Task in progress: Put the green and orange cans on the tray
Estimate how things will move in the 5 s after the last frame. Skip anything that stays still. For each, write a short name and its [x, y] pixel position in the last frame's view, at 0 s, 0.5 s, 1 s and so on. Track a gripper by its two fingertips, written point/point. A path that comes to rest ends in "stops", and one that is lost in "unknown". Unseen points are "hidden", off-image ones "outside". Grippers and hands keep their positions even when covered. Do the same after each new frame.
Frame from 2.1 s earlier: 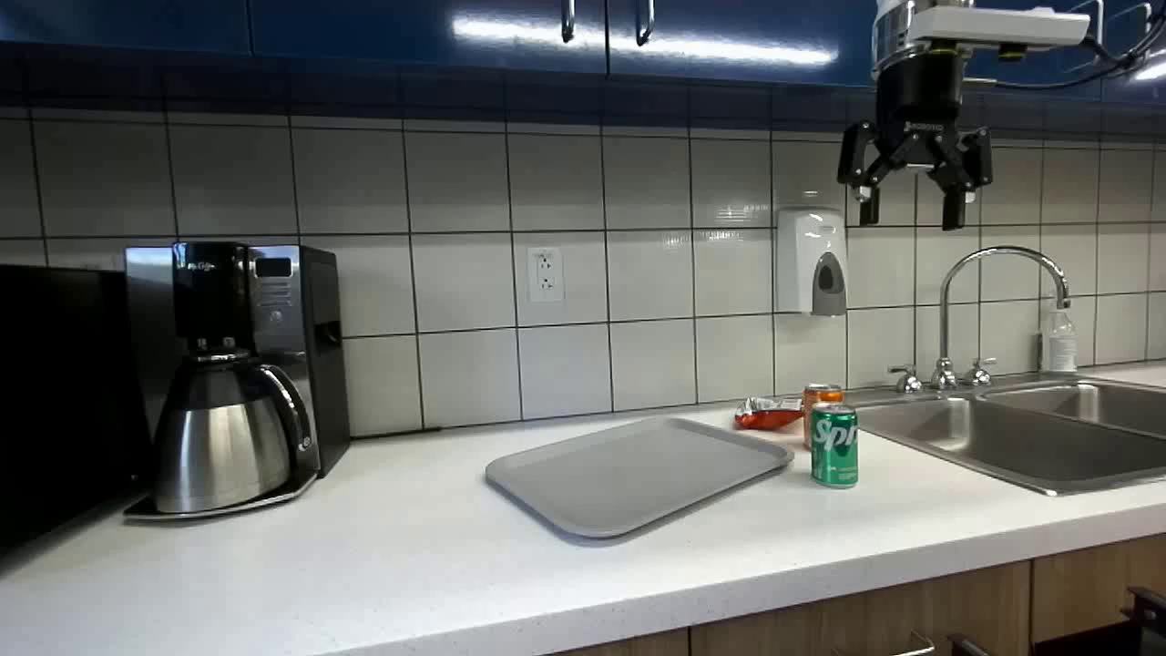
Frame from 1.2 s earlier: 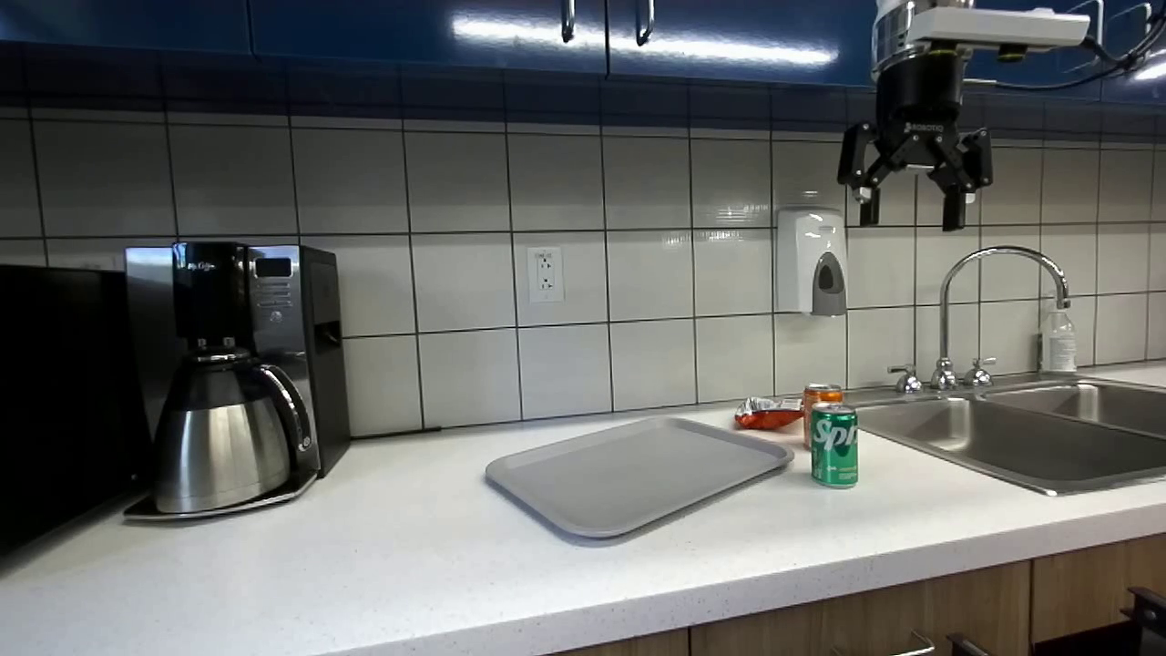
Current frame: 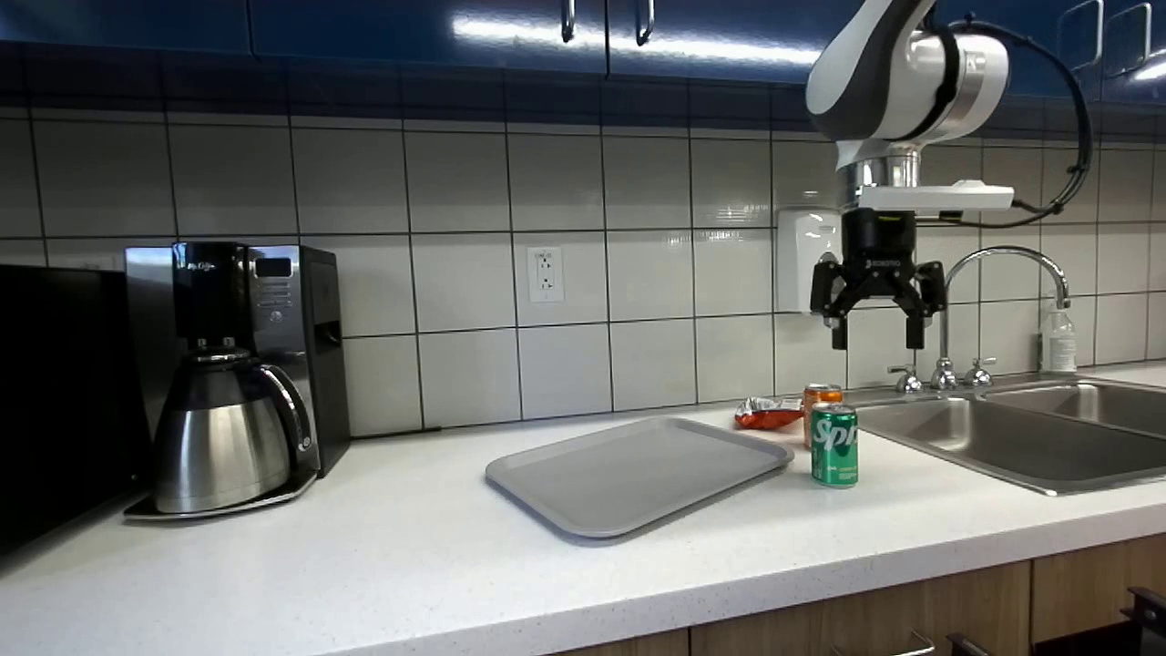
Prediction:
green Sprite can: [834, 445] [834, 445] [834, 445] [834, 445] [834, 445] [834, 445] [834, 445] [834, 445] [823, 437] [795, 417] [767, 398]
gripper: [911, 347]/[844, 349] [894, 372]/[833, 376] [879, 384]/[820, 389] [865, 396]/[808, 402] [864, 416]/[808, 422] [867, 425]/[810, 431] [868, 429]/[811, 436] [860, 436]/[817, 440] [852, 430]/[815, 435] [830, 389]/[794, 393] [798, 377]/[764, 381]

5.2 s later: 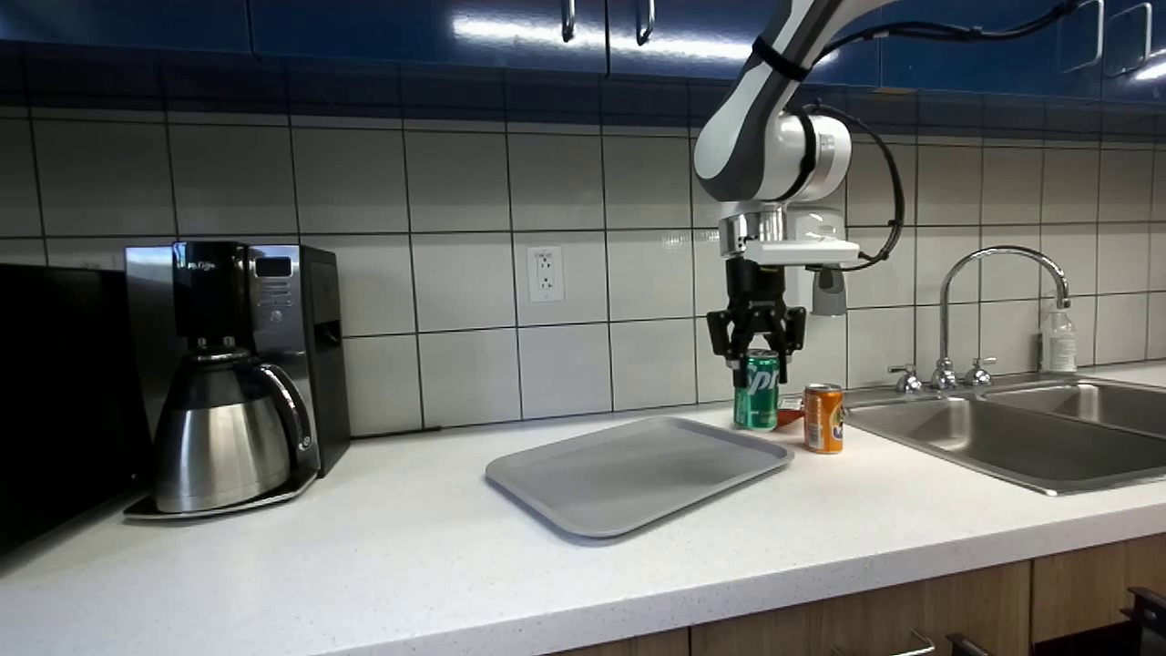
green Sprite can: [756, 390] [714, 409] [681, 419] [683, 431] stops
gripper: [778, 382]/[745, 387] [733, 401]/[701, 406] [703, 413]/[671, 419] [701, 426]/[670, 433] [711, 420]/[669, 430] [716, 397]/[670, 407] [723, 358]/[677, 366] [770, 355]/[722, 364] [822, 345]/[771, 353] [856, 342]/[804, 349] [869, 345]/[817, 350]

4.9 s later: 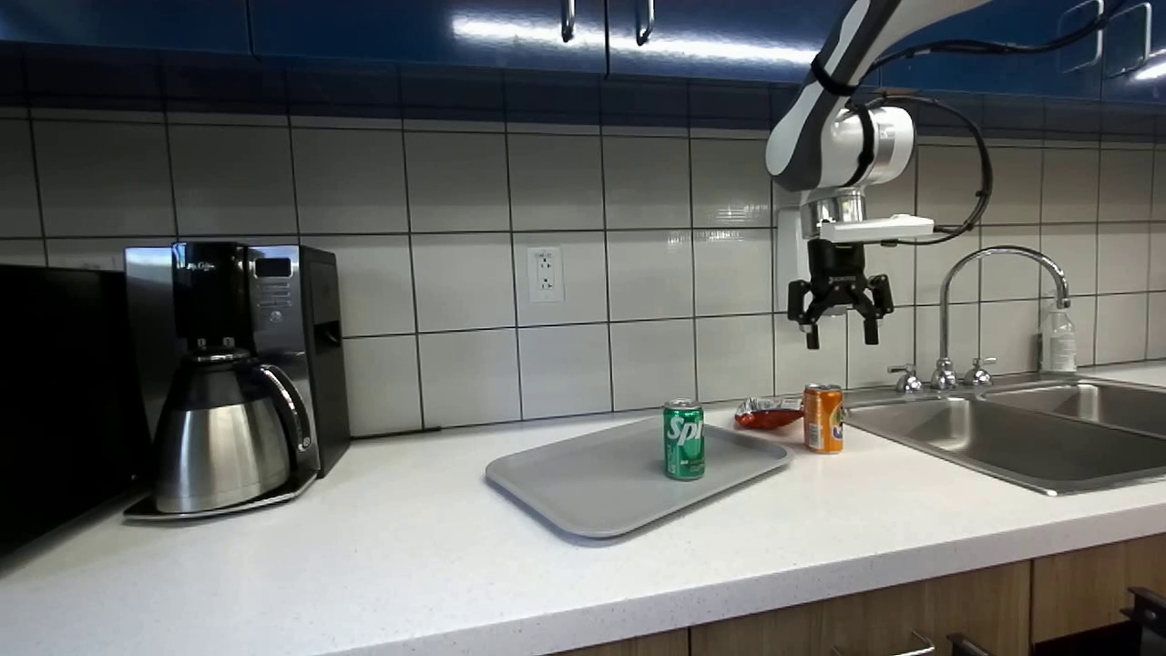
gripper: [869, 344]/[817, 349] [868, 346]/[817, 351] [863, 355]/[813, 358] [861, 354]/[811, 357] [862, 356]/[812, 359] [860, 361]/[811, 364] [854, 370]/[806, 374] [852, 381]/[805, 385] [854, 396]/[807, 401] [853, 410]/[806, 416] [850, 410]/[804, 416]

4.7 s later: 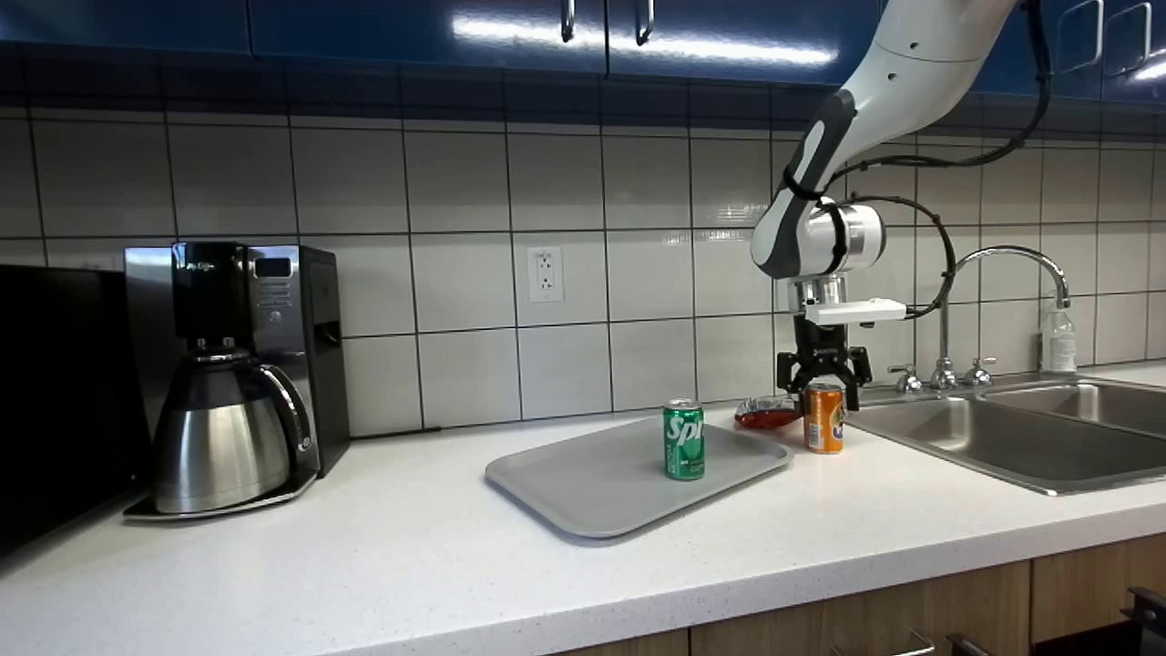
orange soda can: [824, 417] [824, 417] [827, 417] [819, 411] [795, 393] [769, 400] [745, 407] [729, 413] [723, 418] stops
gripper: [851, 410]/[804, 416] [849, 410]/[805, 417] [843, 416]/[812, 420] [835, 406]/[805, 411] [811, 391]/[781, 395] [781, 395]/[752, 400] [759, 404]/[732, 411] [740, 408]/[714, 415] [736, 413]/[710, 421] [737, 402]/[701, 412] [736, 375]/[697, 385]

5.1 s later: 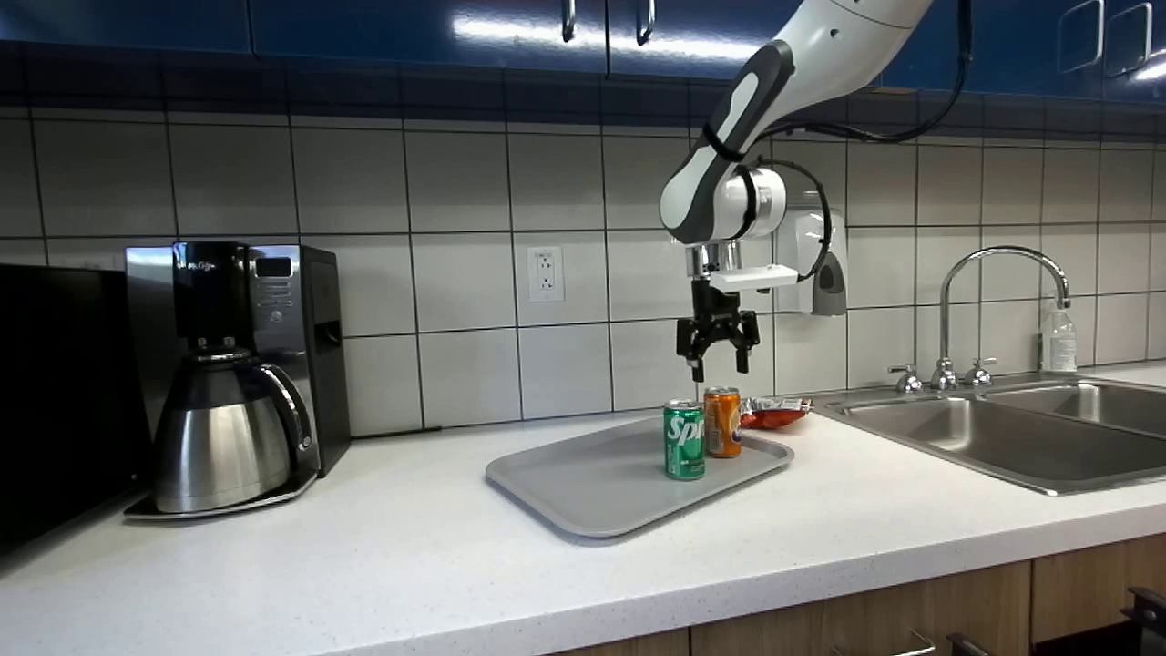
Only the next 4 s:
gripper: [740, 372]/[702, 381] [780, 368]/[740, 377] [819, 358]/[776, 366] [862, 354]/[815, 362] [884, 357]/[834, 365] [884, 358]/[834, 365] [885, 358]/[834, 365] [898, 365]/[846, 374] [920, 368]/[867, 377]

